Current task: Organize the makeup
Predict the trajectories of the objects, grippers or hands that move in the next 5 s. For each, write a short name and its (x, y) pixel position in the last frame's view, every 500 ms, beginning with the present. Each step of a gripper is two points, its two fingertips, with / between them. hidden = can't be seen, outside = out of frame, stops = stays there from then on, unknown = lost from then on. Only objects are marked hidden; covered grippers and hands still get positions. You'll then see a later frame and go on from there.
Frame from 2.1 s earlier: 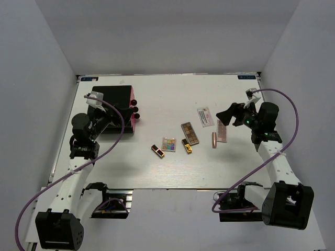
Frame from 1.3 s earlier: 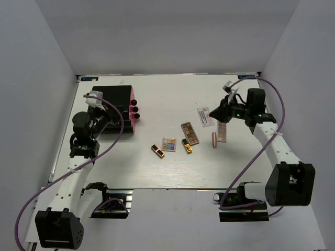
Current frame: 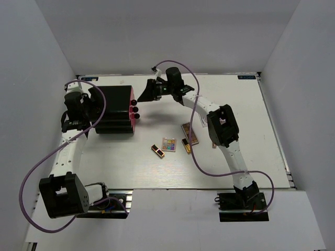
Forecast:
pink top drawer with black knob: (125, 102) (125, 102) (125, 102) (126, 102) (133, 102) (136, 102) stops
robot's left gripper: (87, 108)/(102, 101) (89, 108)/(103, 101) (89, 108)/(103, 101) (89, 108)/(103, 101) (89, 108)/(103, 101) (89, 108)/(103, 101) (89, 108)/(103, 101) (84, 104)/(99, 97) (97, 97)/(108, 93) (146, 120)/(155, 120) (159, 152)/(171, 152)
robot's right gripper: (138, 100)/(142, 100) (133, 99)/(136, 99) (131, 103)/(134, 103) (132, 103)/(133, 102) (143, 102)/(144, 102) (146, 102)/(148, 102) (148, 101)/(152, 100) (160, 106)/(166, 101) (185, 112)/(188, 110) (193, 118)/(202, 112) (203, 115)/(208, 112)

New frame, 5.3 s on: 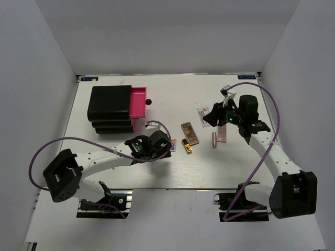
robot's left gripper: (157, 153)/(170, 152) (152, 153)/(164, 148) (153, 152)/(161, 149) (156, 151)/(160, 150) (172, 135)/(176, 135) (146, 96)/(150, 95) (137, 90)/(142, 89) (133, 90)/(137, 90) (135, 95)/(143, 95) (142, 85)/(142, 85) (176, 127)/(185, 129)

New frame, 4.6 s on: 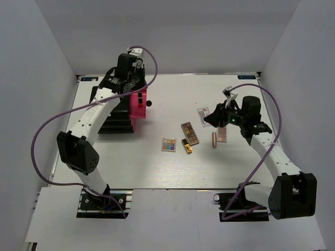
gold and black lipstick: (187, 146) (187, 146) (187, 146) (187, 146) (187, 142) (186, 136) hidden hidden hidden hidden hidden
robot's left gripper: (146, 84)/(146, 84) (177, 132)/(188, 135) (177, 146)/(190, 146) (182, 146)/(195, 145) (185, 146)/(189, 146) (184, 130)/(189, 130) (149, 90)/(154, 90) (137, 91)/(141, 91) (131, 90)/(136, 91) (132, 93)/(137, 94) (131, 92)/(139, 93)
robot's right gripper: (204, 118)/(208, 116) (206, 119)/(213, 116) (213, 117)/(220, 115) stops

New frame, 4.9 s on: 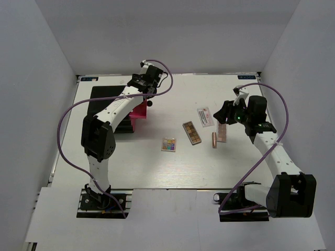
rose gold tube: (214, 140) (214, 140) (214, 140) (214, 140) (214, 140) (209, 139) (194, 132) (155, 110) (141, 101) (137, 105) (137, 107)
robot's left gripper: (130, 93)/(139, 94) (141, 86)/(143, 86) (137, 119)/(151, 124) (131, 122)/(146, 129) (131, 123)/(146, 129) (131, 123)/(146, 129) (121, 121)/(137, 125) (104, 119)/(122, 119) (102, 119)/(120, 118) stops
robot's right gripper: (214, 115)/(221, 113) (214, 116)/(219, 115) (214, 130)/(220, 128) (213, 137)/(219, 136) (210, 138)/(215, 137) (209, 141)/(211, 140) (194, 126)/(196, 124) (153, 111)/(154, 109) (136, 103)/(136, 100) (133, 108)/(133, 105) (136, 110)/(136, 107)

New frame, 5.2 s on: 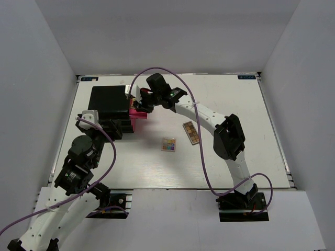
pink top drawer with black knob: (137, 103) (139, 103) (139, 103) (139, 103) (139, 103) (139, 103) (135, 103) (128, 102) (126, 102) stops
rose gold tube: (138, 108) (139, 110) (140, 109) (140, 108) (140, 108) (140, 108) (136, 107) (128, 107) hidden hidden hidden
robot's left gripper: (101, 120)/(119, 119) (100, 120)/(118, 119) (99, 120)/(115, 118) (113, 94)/(125, 92) (85, 98)/(100, 91) (86, 106)/(99, 97) (90, 107)/(102, 99) (92, 106)/(103, 98) (92, 106)/(103, 97) (91, 110)/(100, 100) (92, 110)/(100, 100)
robot's right gripper: (136, 110)/(136, 107) (137, 113)/(138, 106) (136, 97)/(136, 97) (166, 90)/(166, 90) (161, 95)/(161, 95) (154, 98)/(154, 98) (146, 99)/(146, 99) (137, 101)/(137, 101) (133, 102)/(133, 102) (136, 104)/(139, 101) (136, 109)/(141, 103)

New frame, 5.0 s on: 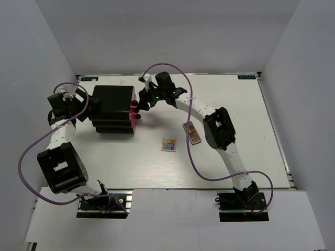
pink middle drawer with black knob: (127, 110) (127, 110) (127, 110) (127, 110) (134, 110) (136, 110) (139, 111) stops
robot's left gripper: (92, 111)/(100, 100) (92, 110)/(100, 99) (92, 110)/(100, 99) (93, 110)/(100, 100) (92, 110)/(100, 100) (92, 110)/(100, 100) (92, 111)/(99, 100) (92, 111)/(99, 100) (92, 110)/(99, 100) (83, 97)/(94, 90) (100, 90)/(111, 89)
robot's right gripper: (137, 108)/(141, 103) (134, 112)/(138, 106) (134, 114)/(138, 109) (135, 113)/(137, 110) (145, 113)/(147, 110) (148, 113)/(150, 110) (151, 114)/(153, 111) (153, 114)/(157, 108) (155, 116)/(160, 109) (173, 116)/(183, 106) (195, 111)/(202, 108)

